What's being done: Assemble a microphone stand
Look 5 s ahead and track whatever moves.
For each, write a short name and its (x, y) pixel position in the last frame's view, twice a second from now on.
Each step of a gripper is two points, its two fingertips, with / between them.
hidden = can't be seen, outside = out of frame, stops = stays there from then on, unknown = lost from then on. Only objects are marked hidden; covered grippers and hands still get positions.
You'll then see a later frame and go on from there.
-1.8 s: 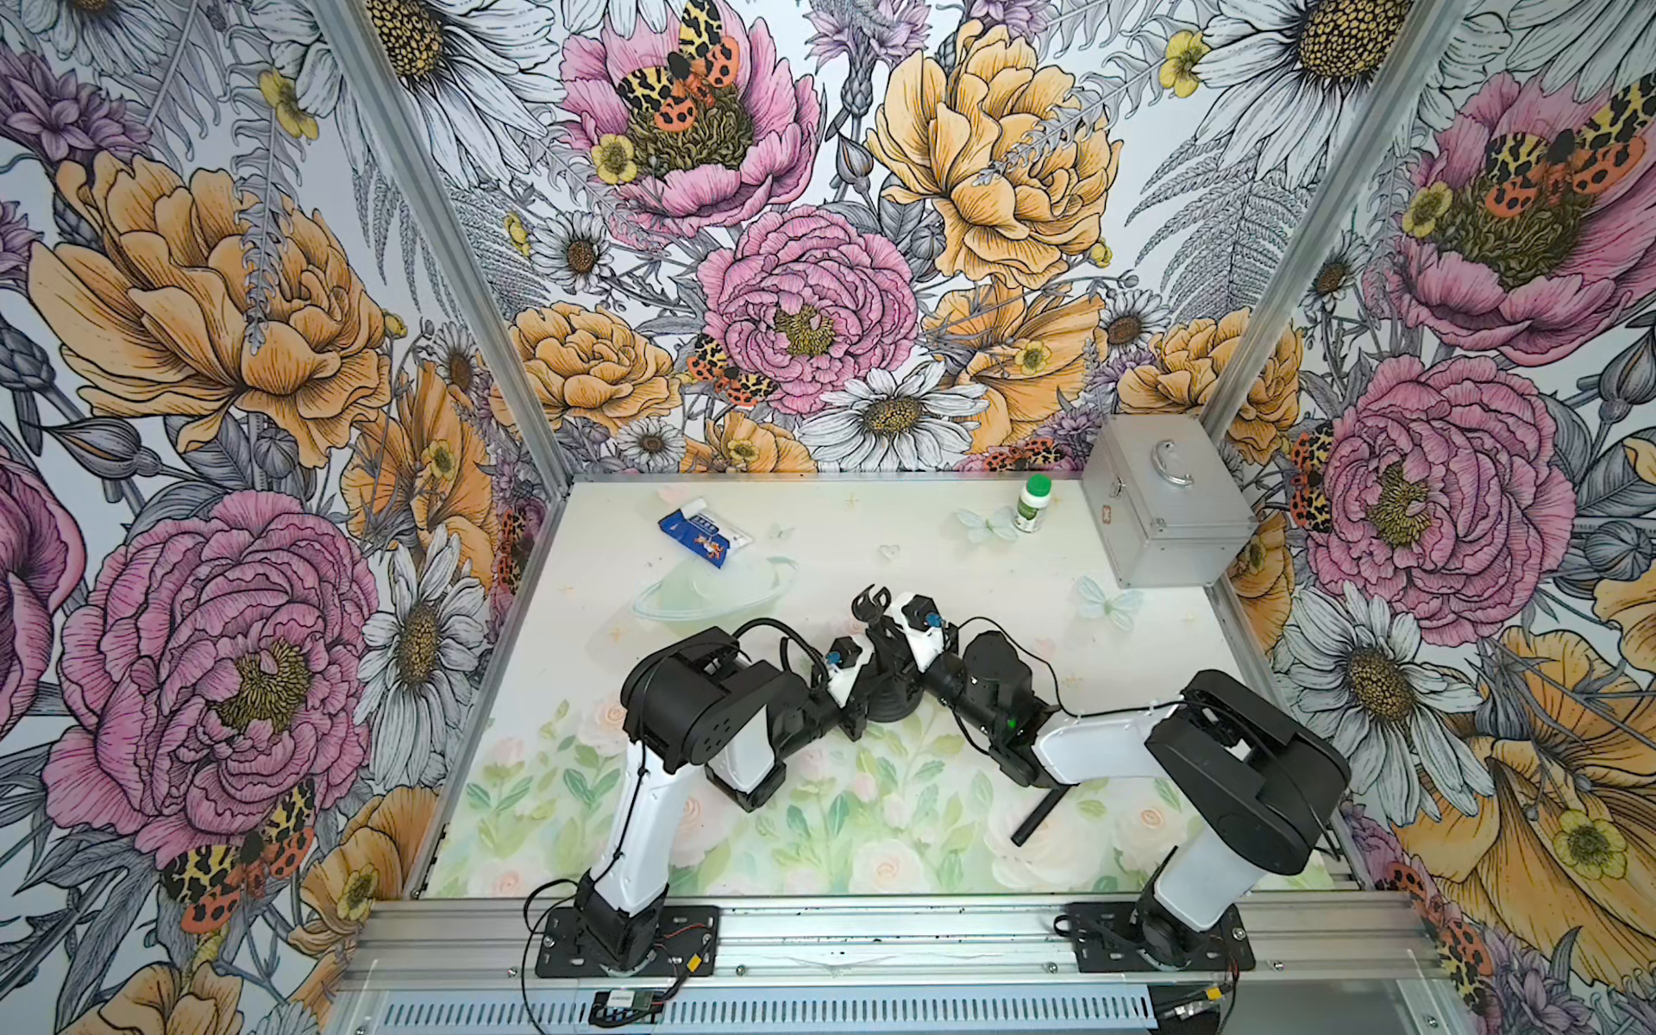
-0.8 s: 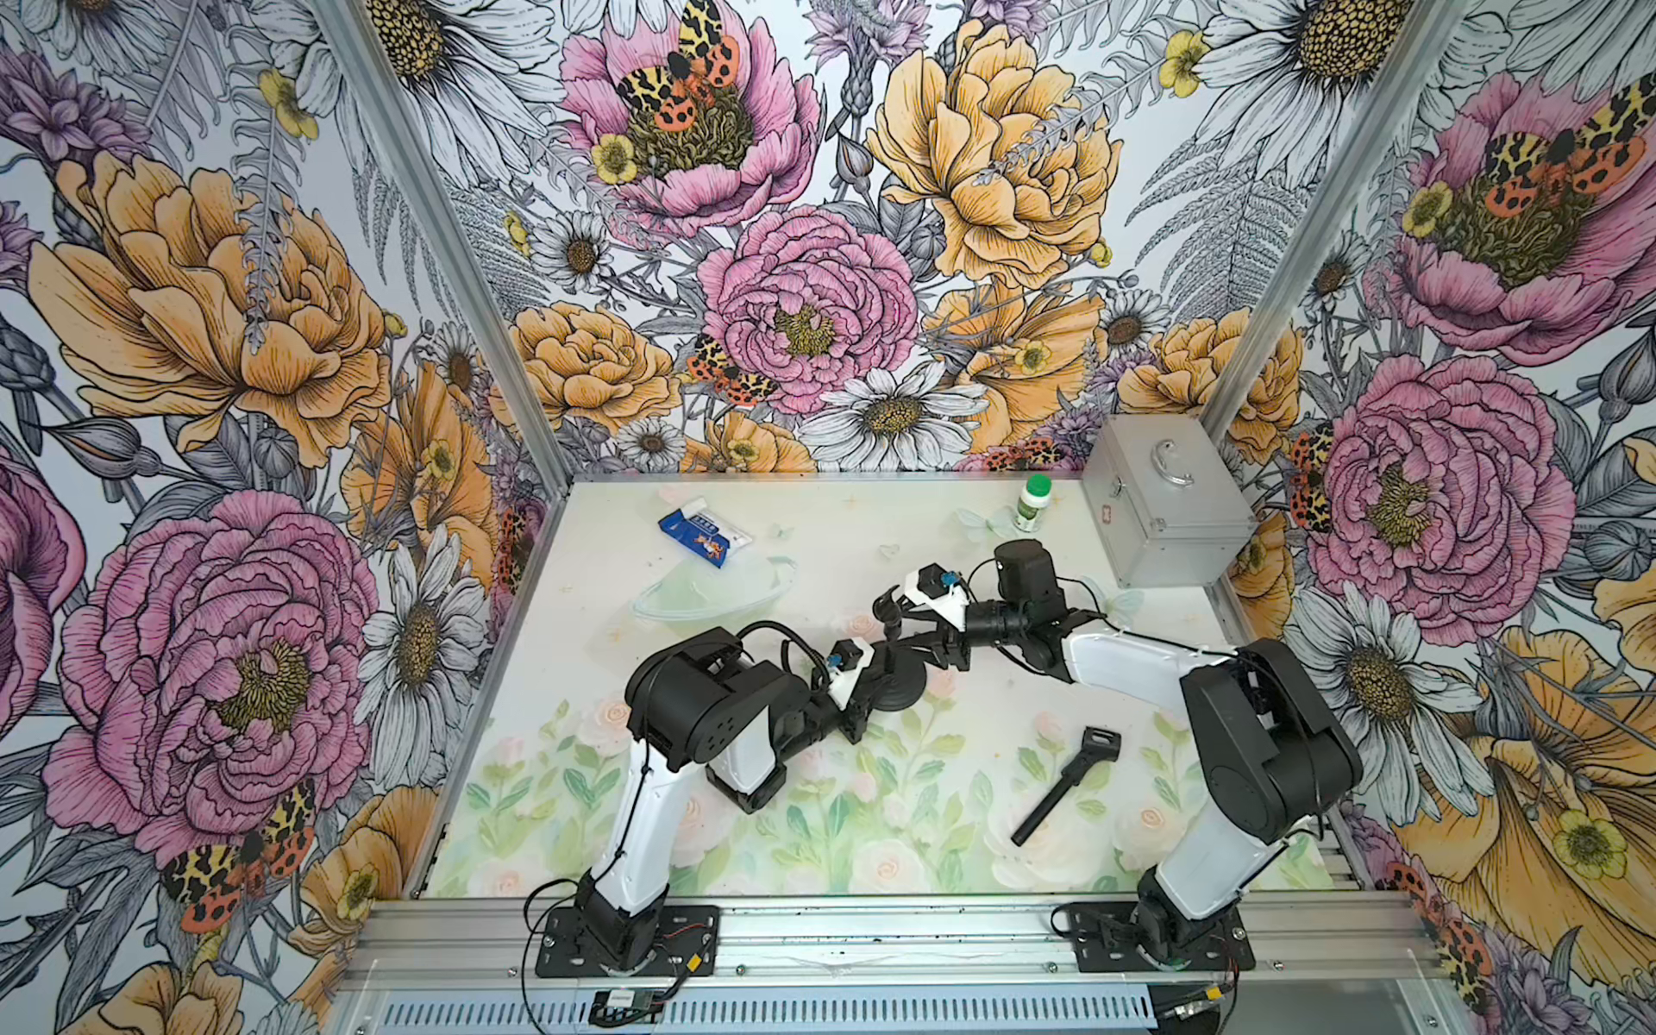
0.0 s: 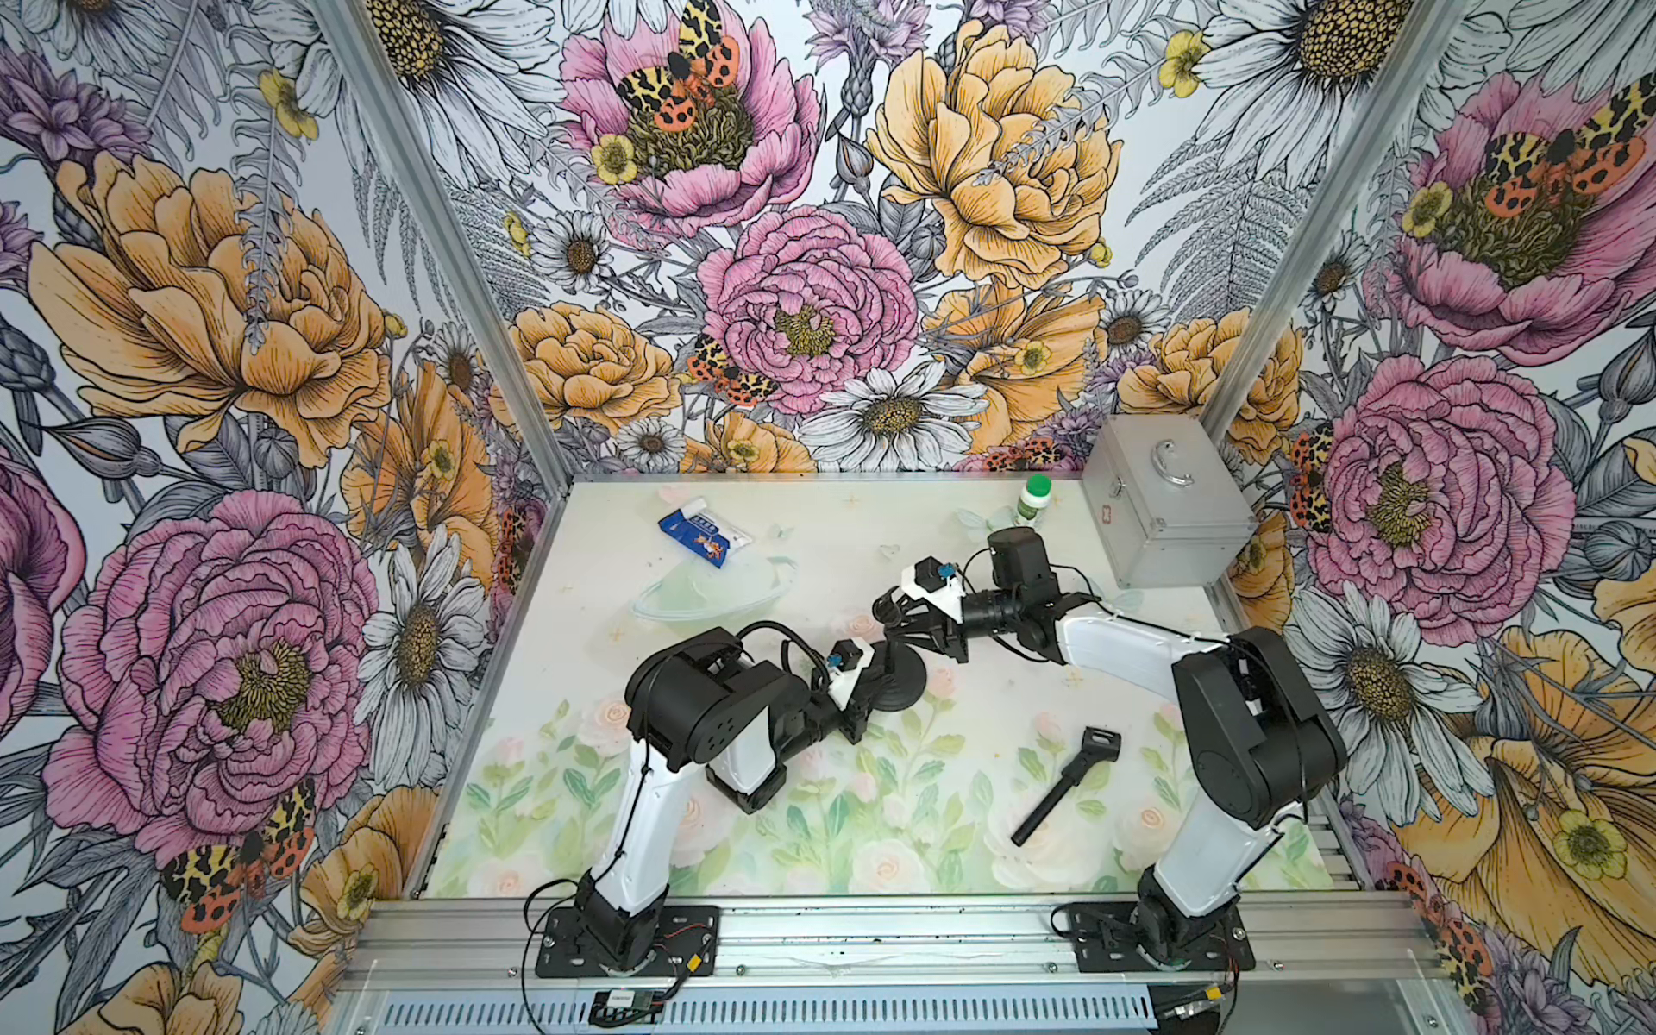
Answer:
round black stand base: (893, 675) (893, 675) (896, 673) (898, 673) (898, 673) (899, 671) (905, 660) (933, 642) (981, 594) (999, 535) (972, 530)
black pole with microphone clip: (890, 626) (892, 626) (897, 623) (895, 621) (895, 621) (896, 619) (904, 607) (934, 585) (989, 535) (1015, 478) (986, 474)
robot's left gripper: (885, 671)/(893, 681) (885, 672)/(893, 681) (885, 673)/(894, 682) (900, 684)/(908, 697) (909, 683)/(915, 695) (907, 676)/(913, 687) (901, 675)/(908, 685) (890, 663)/(918, 702) (879, 662)/(916, 706) (868, 654)/(910, 695) (849, 639)/(895, 676)
robot's right gripper: (885, 635)/(886, 621) (887, 629)/(895, 619) (891, 624)/(904, 615) (901, 657)/(905, 630) (892, 639)/(892, 614) (890, 627)/(891, 616) (905, 603)/(916, 597) (917, 601)/(926, 594) (983, 532)/(995, 527) (1004, 461)/(1016, 459) (978, 481)/(989, 479)

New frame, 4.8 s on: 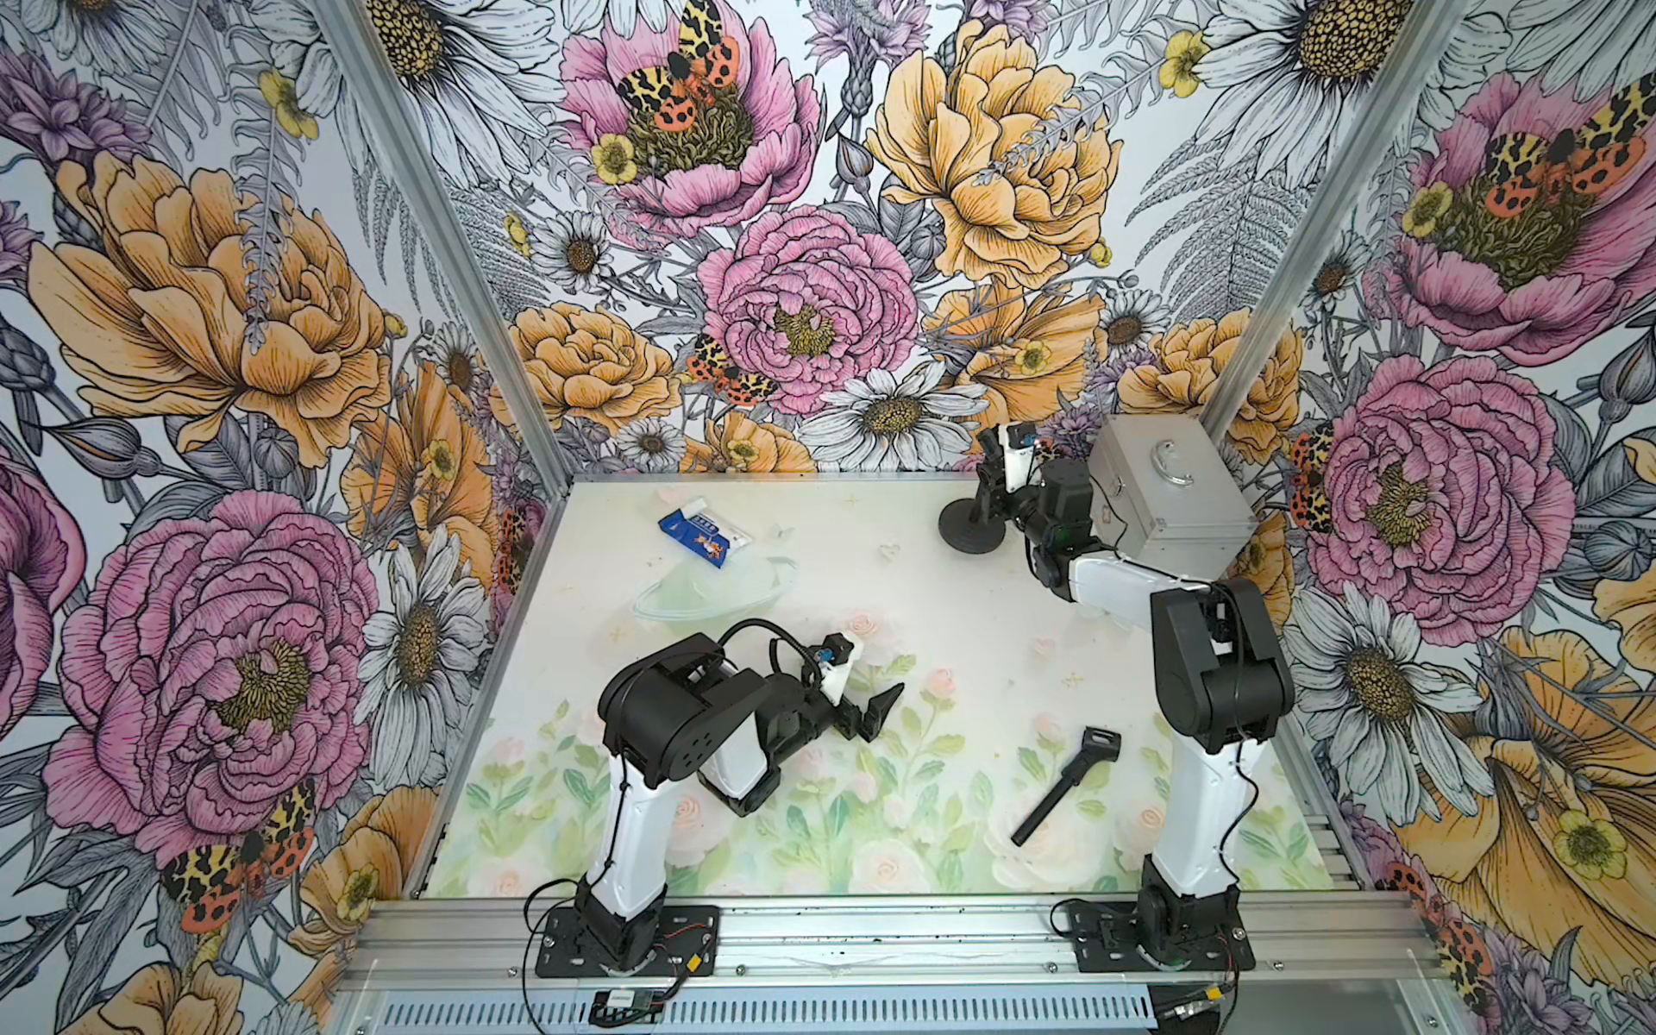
black pole with microphone clip: (1066, 784) (1066, 784) (1066, 784) (1066, 784) (1066, 784) (1066, 784) (1060, 780) (1052, 700) (1055, 687) stops
robot's left gripper: (856, 647)/(901, 686) (846, 625)/(894, 659) (848, 579)/(902, 602) (757, 580)/(822, 573) (696, 614)/(757, 592) (659, 637)/(720, 606) (624, 696)/(680, 652) (648, 723)/(703, 680) (672, 696)/(729, 662) (686, 699)/(744, 668) (689, 703)/(749, 676)
robot's right gripper: (983, 464)/(994, 461) (972, 480)/(999, 473) (971, 537)/(1031, 532) (1016, 622)/(1082, 640) (1045, 696)/(1101, 734) (1052, 747)/(1090, 777) (1062, 763)/(1075, 774) (1055, 661)/(1067, 670) stops

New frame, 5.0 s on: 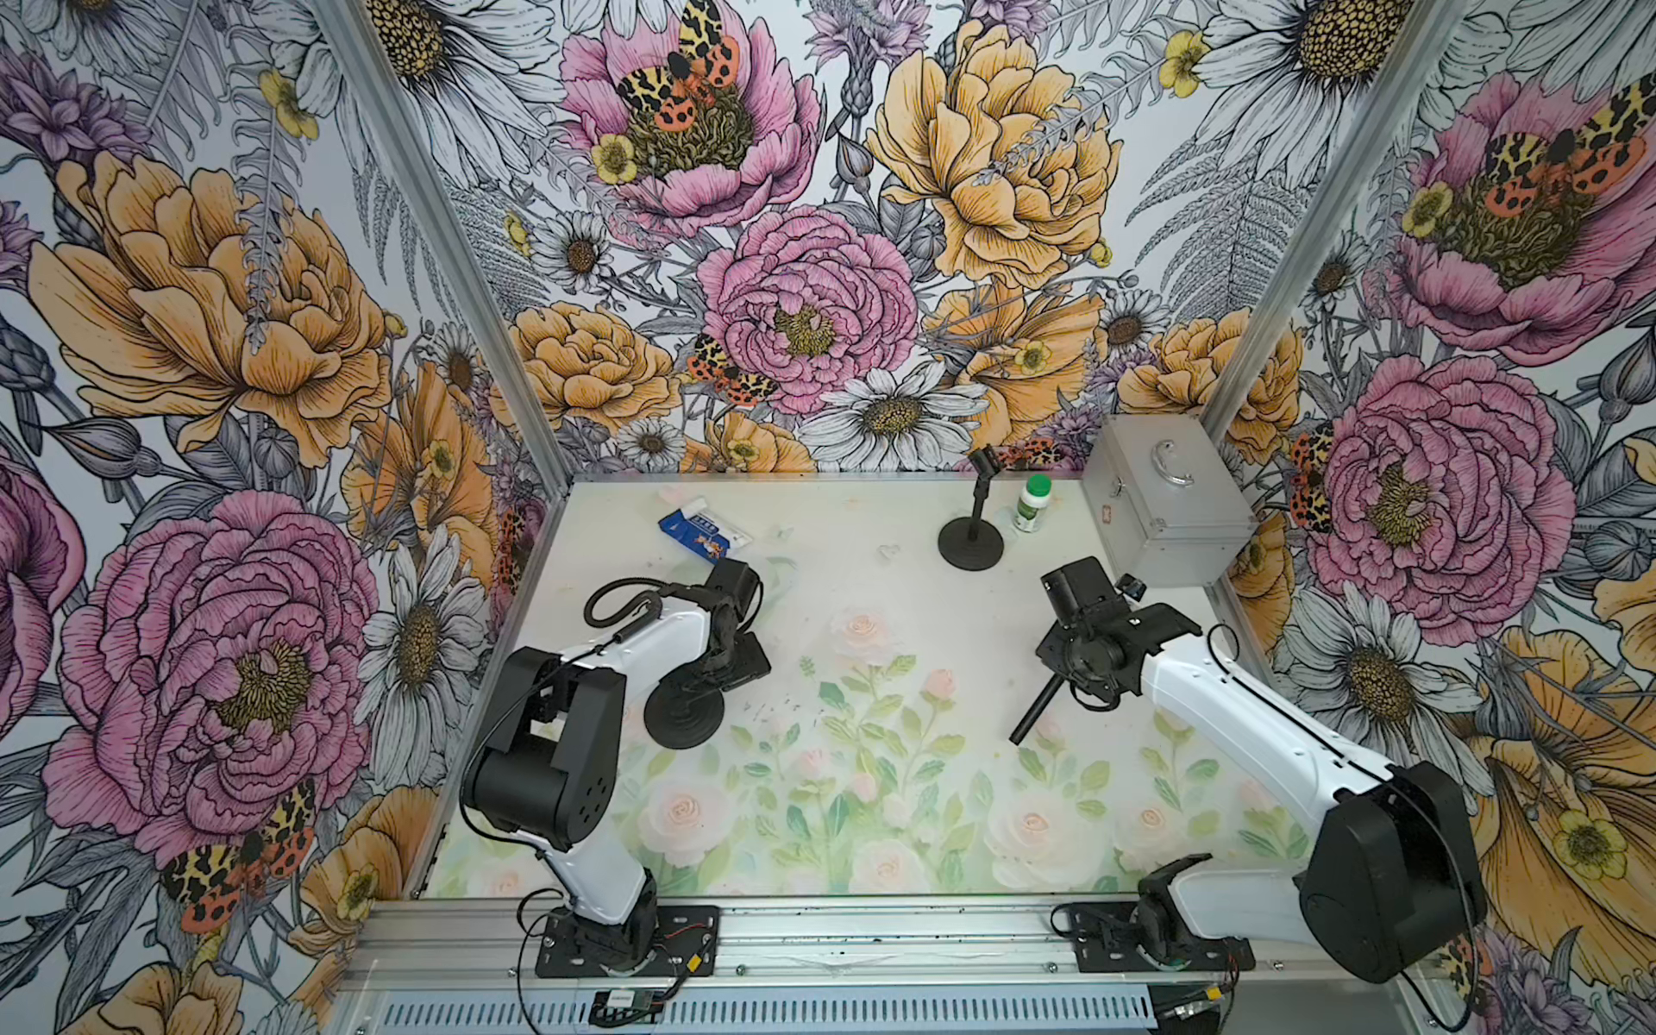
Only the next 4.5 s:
round black stand base: (683, 712) (683, 712) (771, 693) (859, 707) (882, 712) stops
black pole with microphone clip: (1058, 681) (1053, 673) (1071, 657) (1102, 644) (1084, 614) (1029, 571) (950, 623) (924, 646) (908, 652) (895, 655)
robot's left gripper: (689, 703)/(749, 676) (687, 703)/(748, 681) (778, 687)/(840, 678) (876, 702)/(936, 707) (912, 679)/(967, 698) (926, 608)/(961, 649) (917, 647)/(938, 698) (895, 684)/(921, 744) (874, 683)/(908, 737) (872, 676)/(907, 725)
robot's right gripper: (1063, 656)/(1076, 665) (1058, 648)/(1071, 656) (1082, 631)/(1094, 640) (1114, 623)/(1127, 633) (1111, 601)/(1124, 611) (1018, 540)/(1030, 539) (938, 622)/(945, 610) (912, 643)/(920, 630) (892, 657)/(899, 644) (882, 659)/(889, 646)

